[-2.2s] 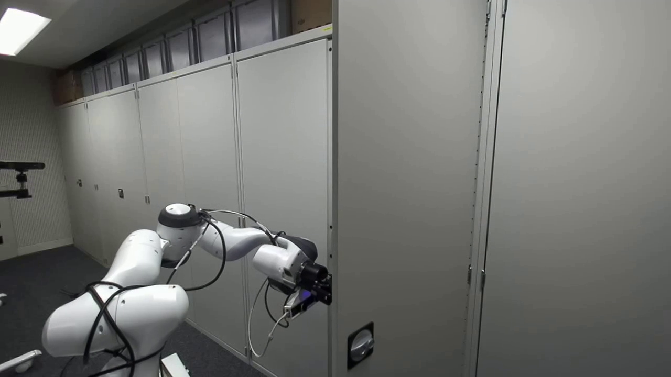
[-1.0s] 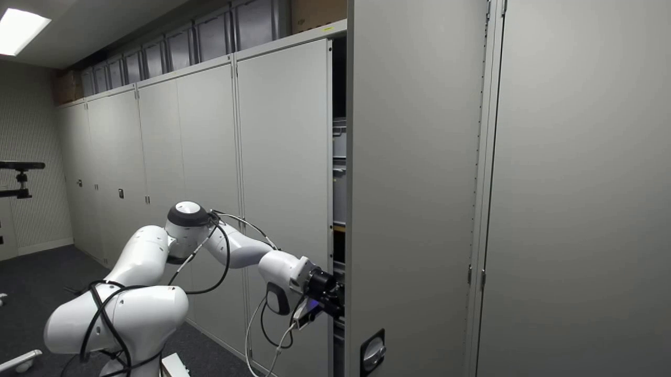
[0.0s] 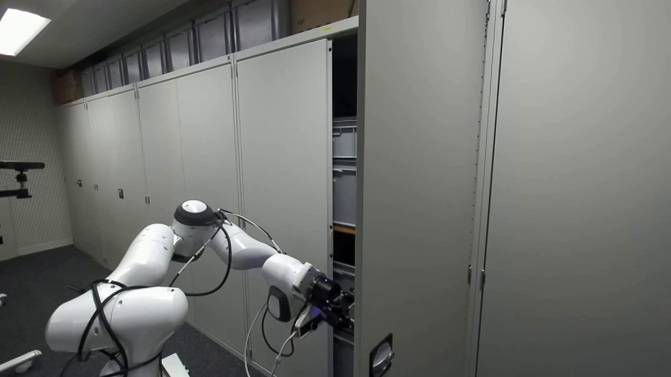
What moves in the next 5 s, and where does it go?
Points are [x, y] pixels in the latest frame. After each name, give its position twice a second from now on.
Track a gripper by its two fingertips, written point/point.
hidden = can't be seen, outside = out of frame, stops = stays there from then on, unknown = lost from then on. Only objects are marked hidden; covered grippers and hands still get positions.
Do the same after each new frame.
gray metal cabinet door: [416, 188] [416, 188] [418, 188] [424, 188] stops
gripper: [366, 330]/[382, 313] [367, 335]/[384, 318] [369, 338]/[387, 320] [375, 350]/[394, 331] [380, 359]/[401, 340] [384, 362]/[404, 342] [387, 364]/[408, 344] [386, 357]/[406, 338] [381, 326]/[394, 310] [371, 296]/[379, 281] [359, 266]/[362, 253]

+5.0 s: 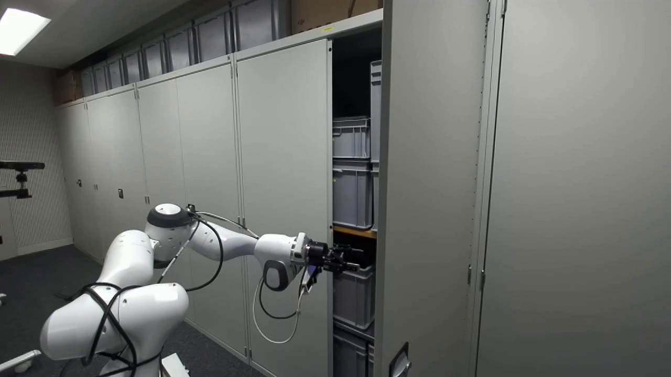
gripper: [359, 266]/[362, 253] [341, 240]/[339, 229] [326, 228]/[323, 217] [317, 218]/[312, 207] [311, 218]/[305, 205] [317, 235]/[310, 220] [320, 252]/[311, 238] [318, 256]/[307, 243] [316, 259]/[304, 248] [317, 263]/[304, 252] [317, 265]/[304, 255]

